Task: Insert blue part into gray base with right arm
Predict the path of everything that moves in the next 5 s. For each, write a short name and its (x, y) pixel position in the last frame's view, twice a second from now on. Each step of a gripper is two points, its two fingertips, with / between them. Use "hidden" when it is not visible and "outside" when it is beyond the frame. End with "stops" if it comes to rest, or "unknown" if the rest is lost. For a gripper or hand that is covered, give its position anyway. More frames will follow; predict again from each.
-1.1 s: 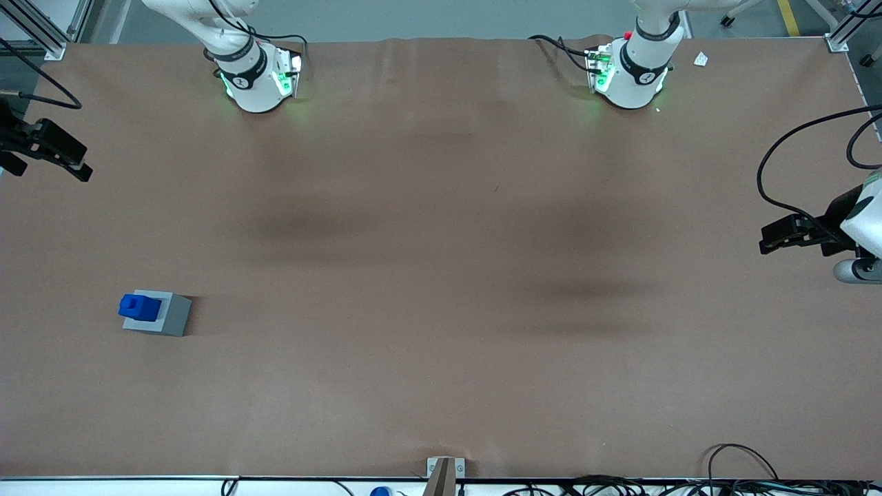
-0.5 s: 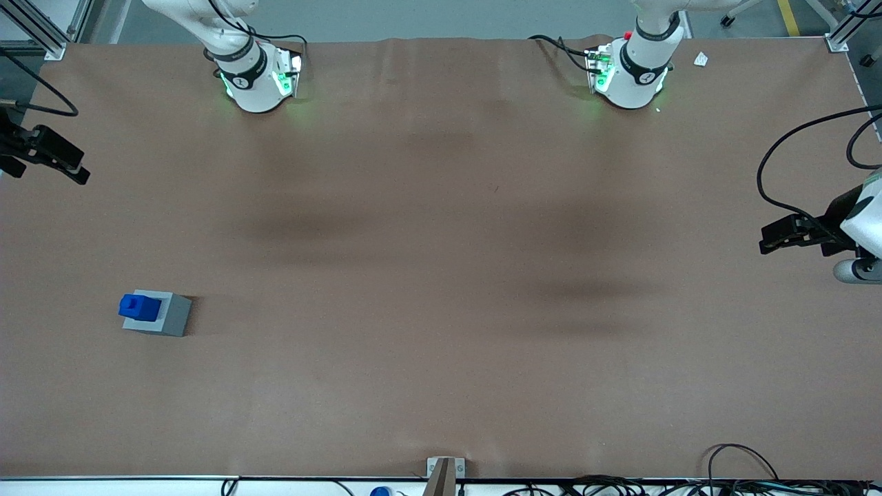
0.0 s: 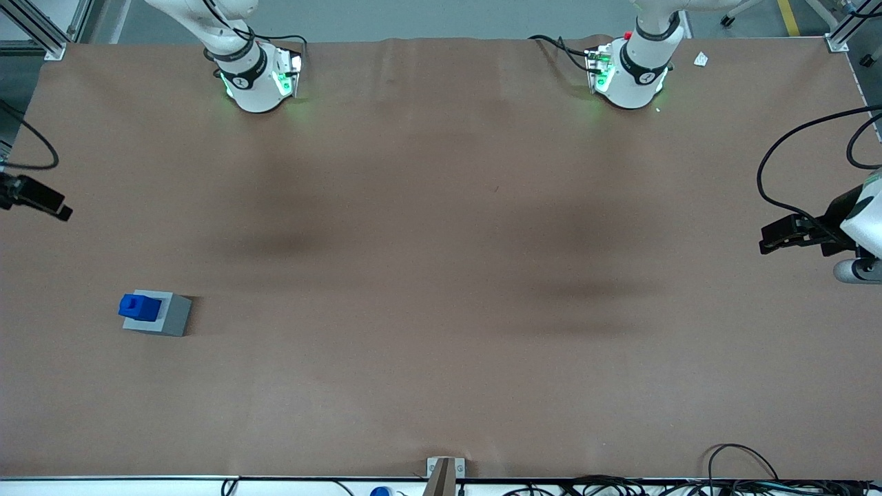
blue block: (139, 307) (139, 307) (139, 307) (139, 307) (139, 307) (139, 309) (139, 309) (138, 310) (144, 312) (154, 314) (204, 318)
gripper: (18, 207)/(70, 217) (51, 276)/(96, 284) (79, 304)/(121, 308) (108, 309)/(147, 312) (113, 302)/(151, 306) (123, 300)/(153, 302) (130, 300)/(151, 302) (130, 301)/(150, 303) (115, 305)/(136, 307) (138, 303)/(159, 305) (197, 312)/(217, 314)

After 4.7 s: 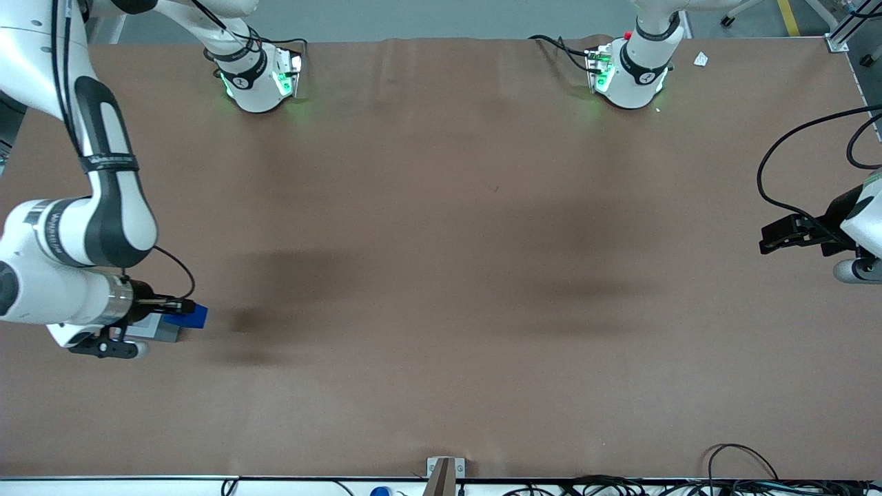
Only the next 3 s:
blue block: (186, 316) (216, 320) (235, 322) stops
gripper: (171, 305)/(192, 307) (213, 315)/(233, 317) (225, 312)/(244, 314) (225, 314)/(245, 317) (204, 320)/(240, 326) (130, 300)/(172, 309) (59, 230)/(108, 240)

